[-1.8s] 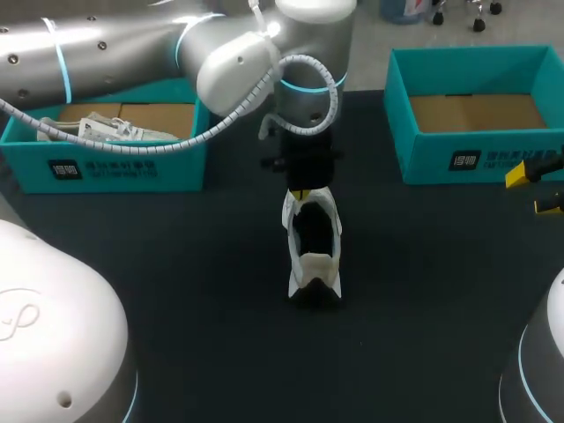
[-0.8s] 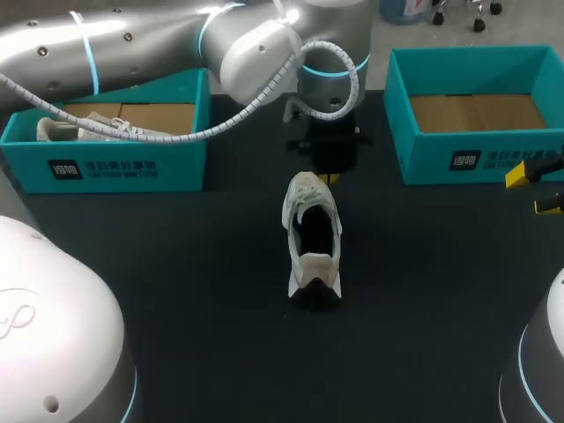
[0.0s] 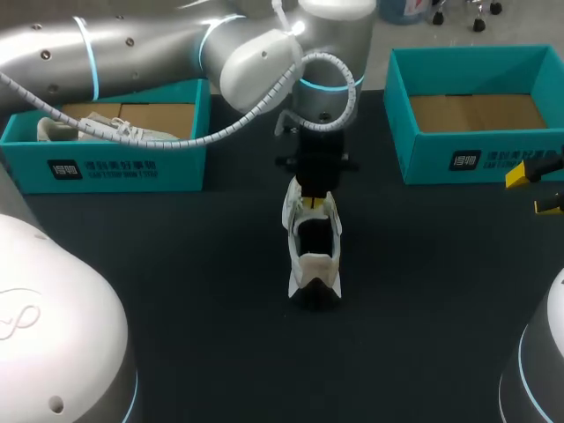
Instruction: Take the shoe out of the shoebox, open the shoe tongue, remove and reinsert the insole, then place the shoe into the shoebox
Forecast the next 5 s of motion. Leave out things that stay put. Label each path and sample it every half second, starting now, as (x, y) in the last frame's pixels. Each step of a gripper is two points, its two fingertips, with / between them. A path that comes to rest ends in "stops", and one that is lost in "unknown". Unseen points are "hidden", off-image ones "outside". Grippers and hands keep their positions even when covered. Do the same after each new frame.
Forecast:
left gripper: (309, 211)/(315, 211) (321, 210)/(326, 210) (318, 212)/(324, 212) (316, 214)/(321, 214) (314, 216)/(319, 216) (312, 221)/(317, 221) (312, 228)/(317, 228) (314, 226)/(319, 226) (314, 220)/(319, 218) (311, 222)/(315, 218) (309, 228)/(313, 221)

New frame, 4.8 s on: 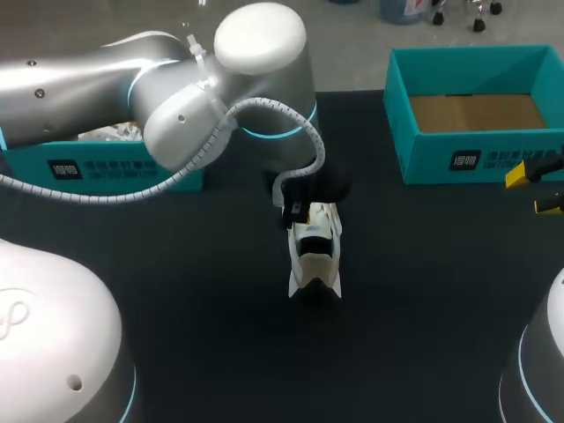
beige sneaker: (313, 241) (313, 241) (313, 241) (313, 241) (313, 241) (313, 241) (313, 241) (313, 241) (313, 239) (311, 224) (311, 191)
left gripper: (308, 222)/(312, 218) (310, 238)/(315, 226) (309, 252)/(316, 231) (305, 261)/(314, 229) (302, 271)/(311, 227) (312, 277)/(319, 228) (315, 287)/(320, 241) (314, 298)/(318, 260) (316, 300)/(317, 286) (318, 285)/(318, 274) (310, 251)/(311, 241)

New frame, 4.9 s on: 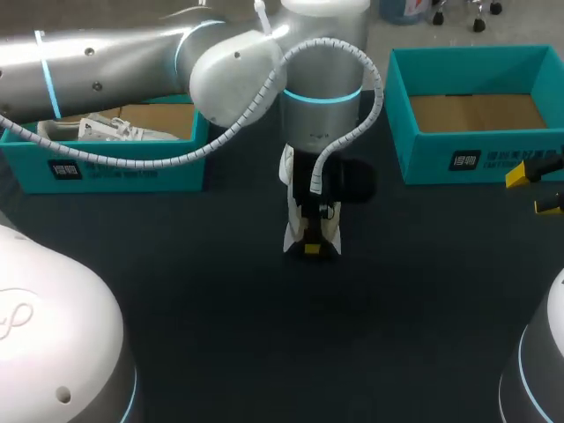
beige sneaker: (311, 195) (309, 177) (306, 160) (271, 144) (213, 131) (152, 113) (103, 96) (97, 93) (81, 85) (58, 66) (49, 51)
left gripper: (312, 255)/(313, 244) (304, 239)/(305, 228) (295, 222)/(297, 212) (252, 204)/(255, 194) (187, 184)/(190, 174) (124, 163)/(128, 153) (76, 143)/(82, 133) (70, 139)/(76, 130) (48, 131)/(55, 122) (20, 111)/(27, 102) (12, 95)/(19, 86)

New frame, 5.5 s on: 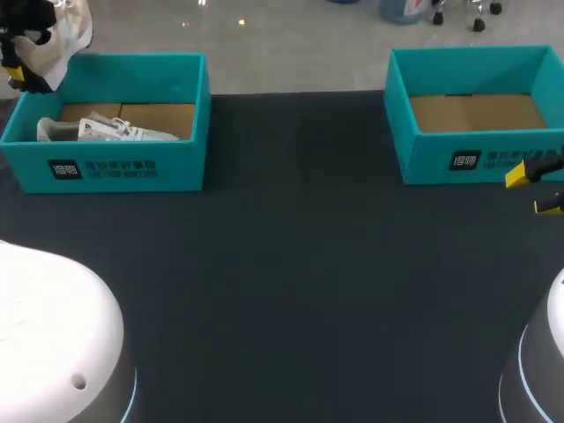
beige sneaker: (49, 38) (49, 33) (52, 32) (64, 31) (82, 40) (89, 61) (95, 66) (100, 67) (106, 81) (115, 92) (122, 101)
left gripper: (18, 81)/(24, 73) (19, 74)/(25, 66) (19, 69)/(25, 62) (15, 58)/(21, 53) (11, 50)/(20, 47) (11, 51)/(21, 49) (17, 55)/(26, 53) (24, 59)/(33, 57) (30, 71)/(39, 70) (41, 83)/(49, 81) (50, 95)/(60, 94)

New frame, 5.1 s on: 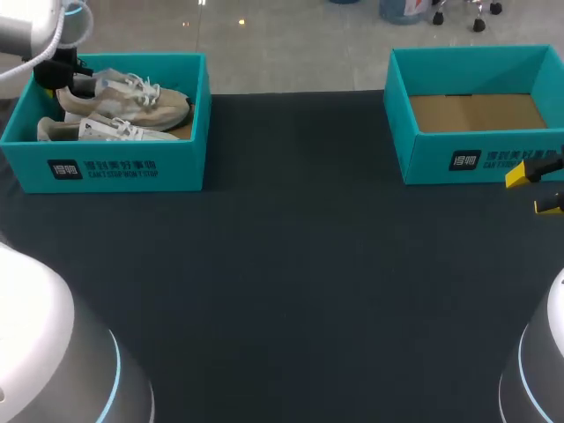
left gripper: (52, 98)/(62, 96) (55, 104)/(74, 102) (47, 89)/(86, 97) (39, 69)/(82, 78) (32, 61)/(78, 71) (27, 72)/(73, 81) (22, 83)/(68, 91) (20, 91)/(65, 99) (24, 98)/(65, 105) (34, 109)/(61, 114) (29, 121)/(52, 123)

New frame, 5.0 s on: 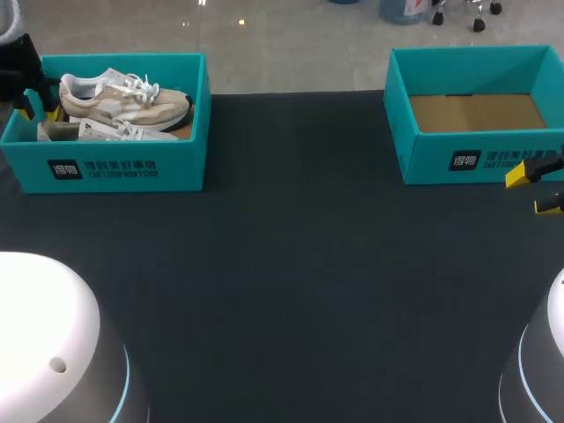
white sneaker with black patches: (107, 143) (107, 143) (107, 143) (107, 143) (106, 138) (104, 132) (98, 121) (89, 101) (80, 83) (79, 73) (79, 73)
left gripper: (29, 121)/(52, 123) (30, 126)/(51, 128) (32, 133)/(53, 135) (33, 141)/(54, 142) (32, 139)/(49, 139) (30, 134)/(42, 133) (26, 123)/(34, 121) (16, 104)/(25, 100) (6, 86)/(15, 82) (3, 78)/(12, 74) (3, 78)/(12, 74)

